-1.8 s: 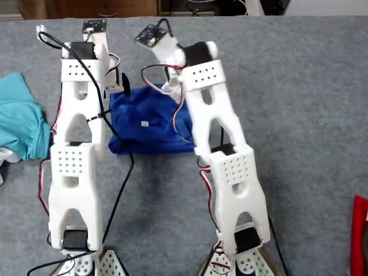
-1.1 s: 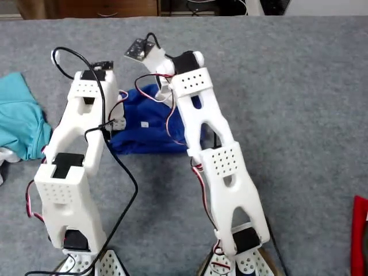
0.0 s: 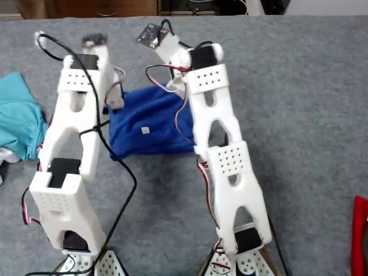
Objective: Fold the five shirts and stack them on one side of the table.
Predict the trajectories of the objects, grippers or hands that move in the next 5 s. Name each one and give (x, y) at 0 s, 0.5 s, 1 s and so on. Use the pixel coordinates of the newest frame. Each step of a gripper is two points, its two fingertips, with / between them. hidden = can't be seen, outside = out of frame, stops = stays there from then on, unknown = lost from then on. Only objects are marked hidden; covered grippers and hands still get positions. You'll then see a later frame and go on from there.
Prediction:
left gripper: (105, 114)/(117, 113) (110, 112)/(120, 110) (111, 108)/(121, 106) (111, 106)/(121, 105) (111, 106)/(121, 105) (111, 107)/(121, 105) (111, 108)/(121, 106) (110, 113)/(122, 112) (109, 123)/(120, 122) (107, 133)/(118, 132) (108, 129)/(118, 127)
right gripper: (191, 99)/(184, 103) (186, 113)/(179, 117) (190, 130)/(183, 134) (201, 137)/(194, 140) (182, 122)/(175, 126) (187, 141)/(179, 145) (201, 143)/(194, 147) (200, 119)/(193, 123) (195, 114)/(188, 118) (190, 109)/(184, 114) (188, 109)/(181, 113)

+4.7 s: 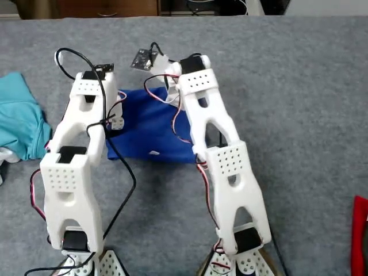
dark blue shirt: (157, 124) (157, 124) (157, 124) (157, 121) (157, 120) (157, 120) (157, 120) (157, 120) (157, 119) (157, 118) (161, 113)
left gripper: (106, 137)/(117, 136) (109, 123)/(119, 121) (112, 108)/(121, 106) (113, 104)/(122, 102) (111, 97)/(120, 95) (104, 99)/(115, 98) (92, 123)/(108, 122) (81, 148)/(101, 146) (74, 163)/(97, 160) stops
right gripper: (189, 108)/(182, 112) (187, 109)/(181, 113) (186, 111)/(179, 115) (199, 105)/(192, 109) (205, 98)/(198, 102) (203, 98)/(195, 101) (202, 110)/(193, 113) (202, 123)/(190, 125) (200, 130)/(187, 132) (197, 128)/(186, 130) (203, 116)/(193, 119)

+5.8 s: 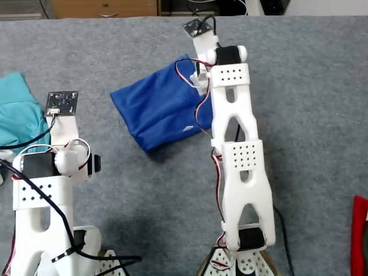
dark blue shirt: (166, 104) (166, 104) (166, 104) (166, 104) (165, 104) (163, 103) (173, 102) (225, 101) (277, 133) (328, 187) (354, 218)
right gripper: (213, 98)/(204, 100) (233, 88)/(221, 90) (228, 96)/(216, 95) (204, 106)/(195, 100) (194, 106)/(186, 99) (193, 105)/(187, 99) (203, 102)/(198, 98) (255, 94)/(252, 89) outside outside outside

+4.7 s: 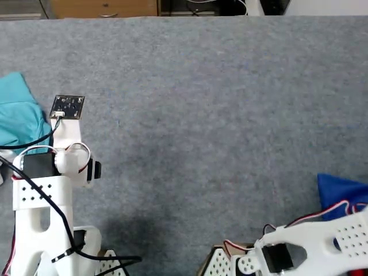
dark blue shirt: (348, 209) (358, 224) (365, 249) (366, 244) (366, 250) stops
white printed shirt: (6, 159) (6, 159) (6, 159) (6, 159) (6, 159) (6, 159) (6, 159) (6, 159) (3, 155) (10, 149) (50, 150)
left gripper: (75, 171)/(98, 171) (75, 171)/(98, 171) (75, 171)/(98, 171) (75, 171)/(98, 171) (75, 171)/(98, 171) (10, 178)/(28, 166) outside outside outside outside outside
right gripper: outside outside outside outside outside (312, 115)/(305, 106) (240, 106)/(228, 102) (223, 103)/(209, 100) (223, 103)/(209, 100) (238, 104)/(225, 100) (258, 111)/(246, 107)

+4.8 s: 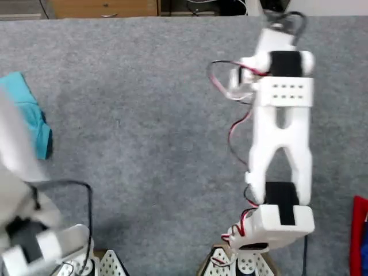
white printed shirt: (16, 145) (101, 159) (138, 165) (140, 165) (142, 164) (150, 160) (179, 156) (206, 152) stops
left gripper: outside (138, 168)/(144, 172) (82, 150)/(104, 150) outside outside outside outside (3, 181)/(37, 175) (3, 181)/(45, 181) (5, 184)/(49, 185) (5, 184)/(49, 185)
right gripper: (250, 105)/(237, 101) (270, 121)/(258, 116) (233, 122)/(221, 122) (151, 147)/(138, 152) (132, 155)/(122, 160) (170, 130)/(164, 132) (234, 130)/(227, 129) (292, 140)/(286, 137) (274, 107)/(262, 102) (147, 126)/(137, 132) (147, 126)/(140, 131)

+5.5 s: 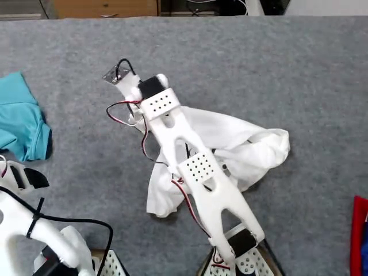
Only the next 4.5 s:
white printed shirt: (208, 152) (218, 146) (228, 139) (233, 136) (233, 136) (233, 135) (217, 126) (183, 98) (178, 82) (195, 89)
left gripper: (5, 184)/(49, 186) (44, 174)/(84, 178) (83, 165)/(119, 169) (118, 152)/(148, 155) (142, 140)/(167, 140) (151, 144)/(169, 142) (142, 114)/(151, 113) (97, 44)/(104, 43) (54, 41)/(61, 39) (26, 89)/(32, 85)
right gripper: (148, 125)/(143, 129) (200, 100)/(195, 102) (253, 75)/(248, 74) (272, 62)/(267, 60) (270, 59)/(264, 57) (270, 59)/(264, 57) (266, 56)/(260, 55) (264, 35)/(257, 34) (299, 4)/(291, 5) (343, 0)/(333, 0)

